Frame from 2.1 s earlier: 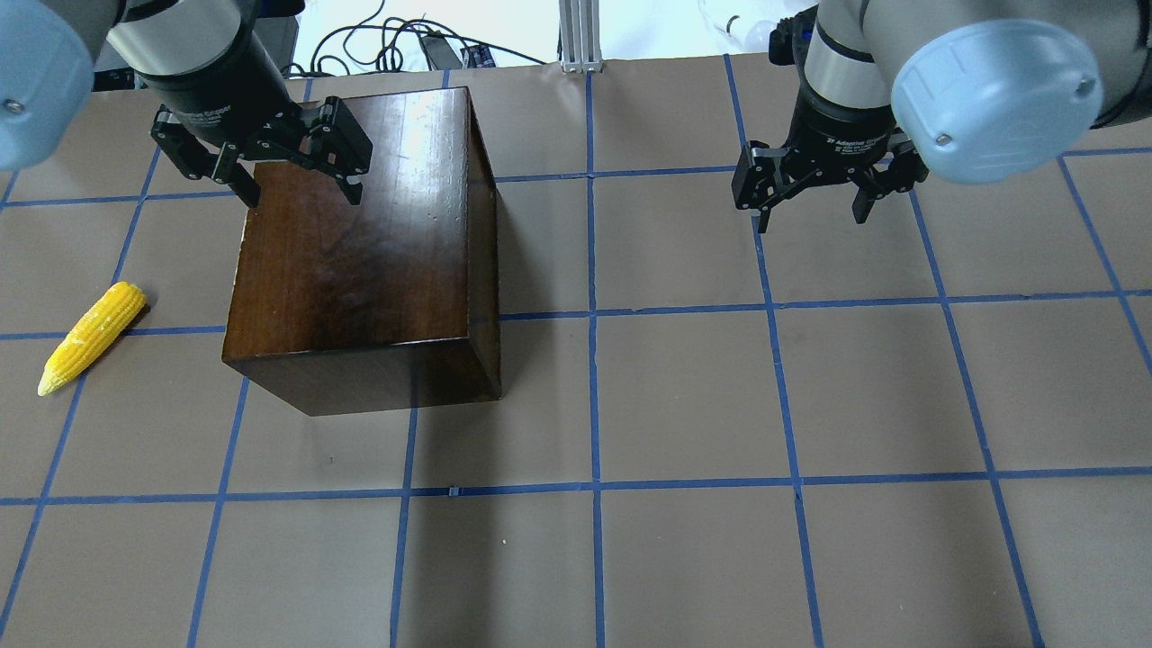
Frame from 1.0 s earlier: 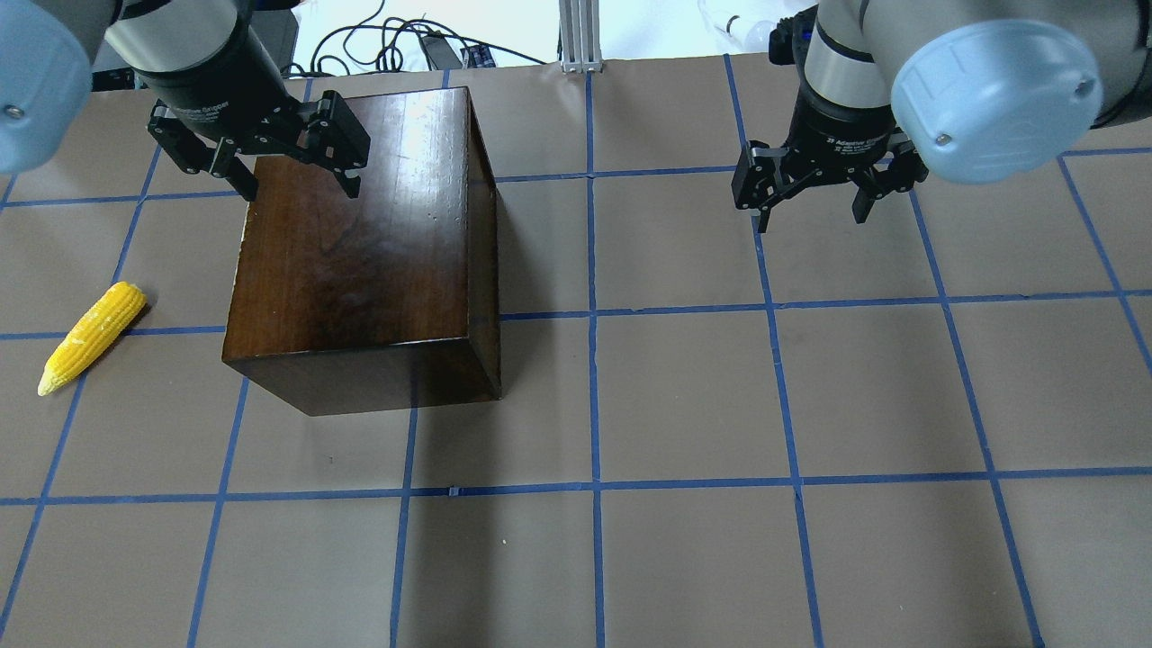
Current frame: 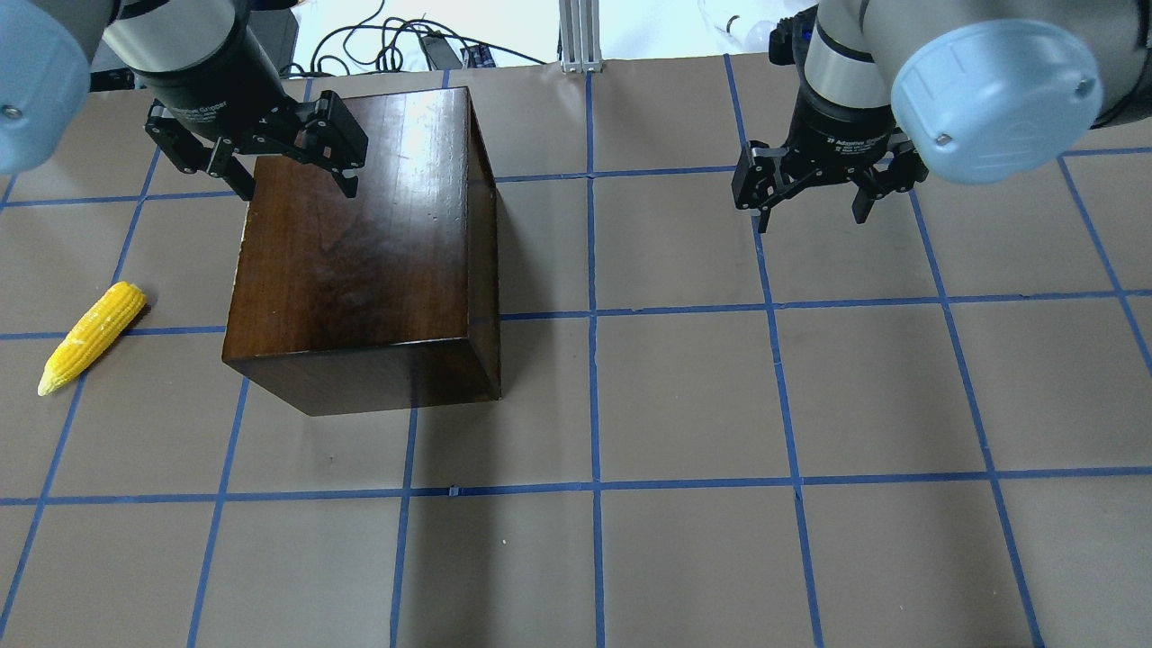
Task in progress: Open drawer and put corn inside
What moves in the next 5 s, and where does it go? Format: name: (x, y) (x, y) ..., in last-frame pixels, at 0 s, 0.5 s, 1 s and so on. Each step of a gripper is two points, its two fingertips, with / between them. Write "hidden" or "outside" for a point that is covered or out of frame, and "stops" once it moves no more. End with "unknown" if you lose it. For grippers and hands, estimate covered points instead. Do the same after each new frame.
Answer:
robot's left gripper: (258, 193)/(352, 190) (252, 192)/(346, 188) (186, 188)/(278, 178) (129, 215)/(210, 201) (127, 226)/(197, 213) (161, 231)/(222, 224) (182, 242)/(238, 234) (185, 250)/(238, 239) (199, 259)/(250, 245) stops

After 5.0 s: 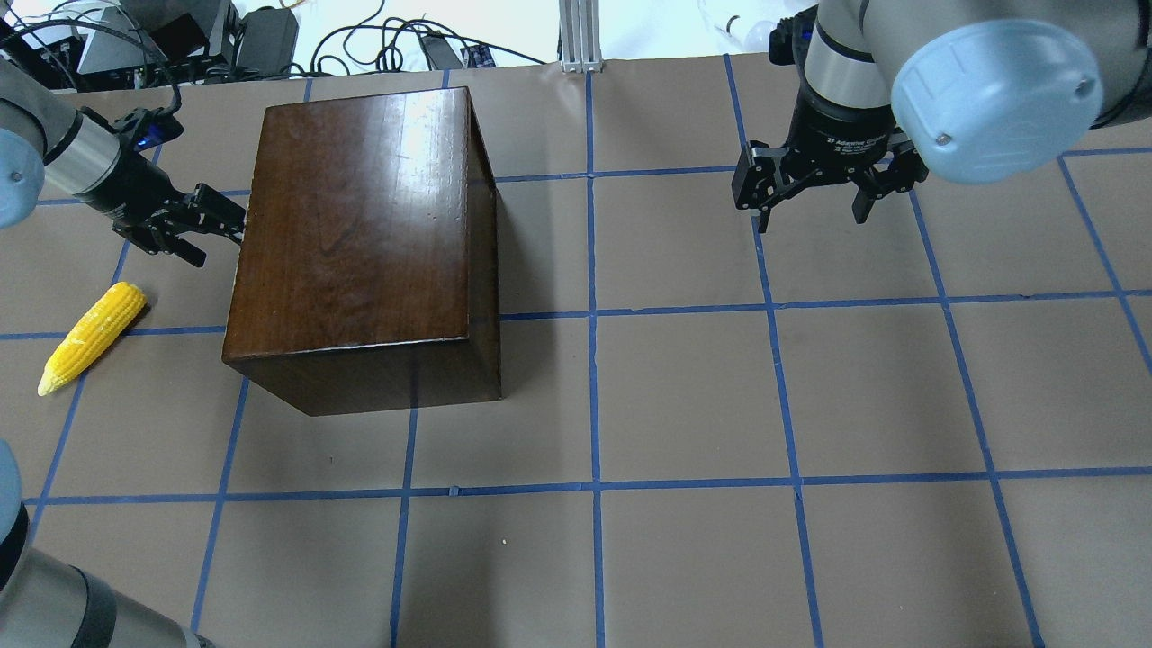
wooden drawer with dark front: hidden hidden (338, 250) (322, 252) (303, 253) (283, 256) (268, 257) stops
robot's left gripper: (208, 261)/(257, 248) (211, 266)/(260, 252) (207, 267)/(256, 254) (188, 271)/(238, 256) (160, 279)/(210, 264) (146, 282)/(196, 265) (129, 285)/(179, 269) (121, 284)/(171, 268) (79, 270)/(136, 258) (52, 272)/(109, 277) (66, 284)/(113, 301)

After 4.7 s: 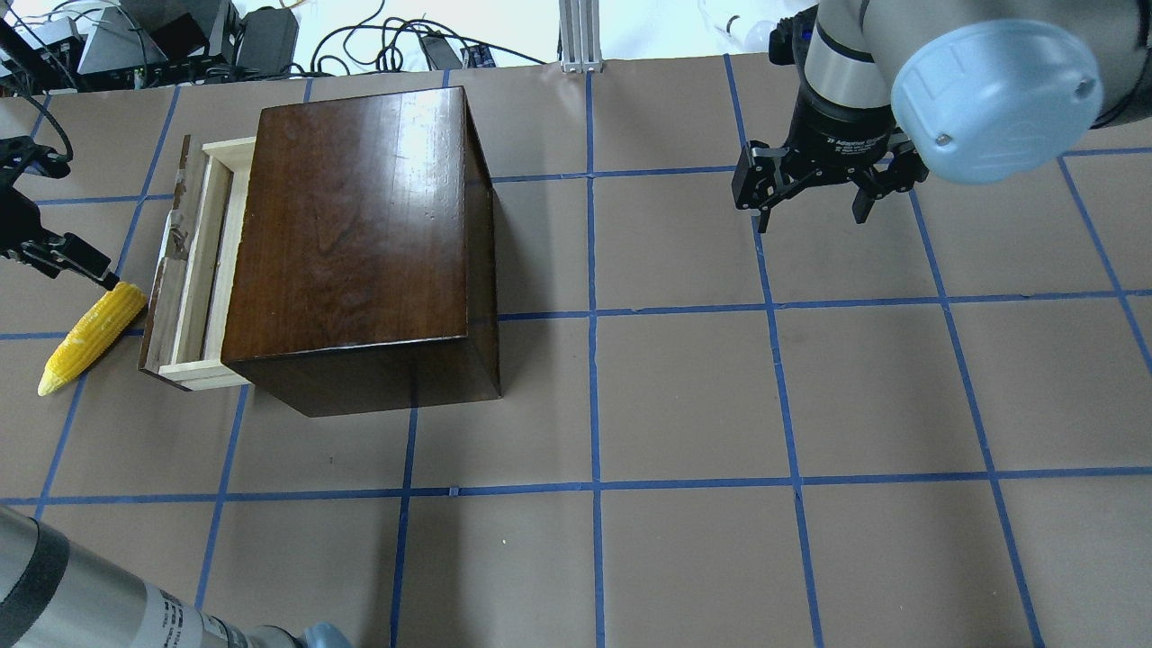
yellow corn cob: (92, 337) (92, 337) (92, 337) (92, 337) (76, 326) (59, 315) (12, 271) (14, 224) (72, 203) (114, 219) (154, 238)
robot's left gripper: (59, 274)/(112, 285) (78, 297)/(119, 318) (91, 313)/(130, 336) (91, 313)/(128, 334) (106, 322)/(121, 330) (87, 307)/(99, 314) (16, 263)/(32, 271) (17, 217)/(36, 222) (77, 183)/(99, 185) (139, 193)/(161, 190) (182, 219)/(203, 215)

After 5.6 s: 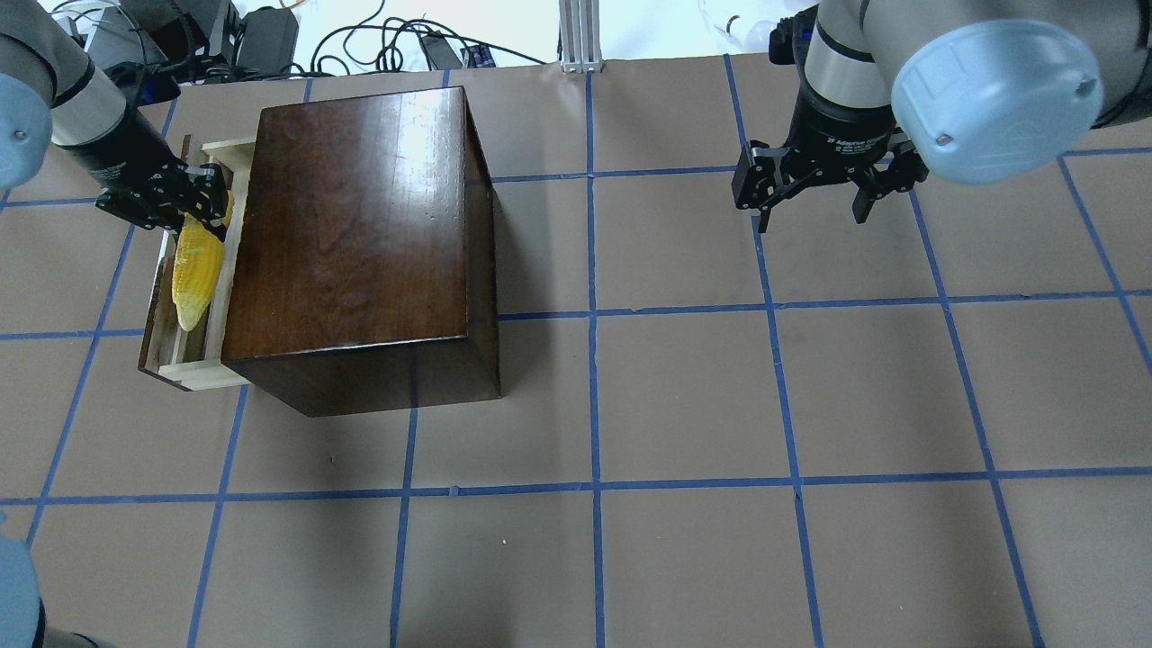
yellow corn cob: (200, 259) (221, 261) stops
robot's left gripper: (203, 241)/(223, 237) (167, 233)/(236, 221) (151, 219)/(225, 207) (169, 185)/(254, 181) (217, 204)/(308, 202) (248, 219)/(341, 218) (246, 224)/(340, 224) (245, 224)/(339, 223) (237, 222)/(332, 222) stops

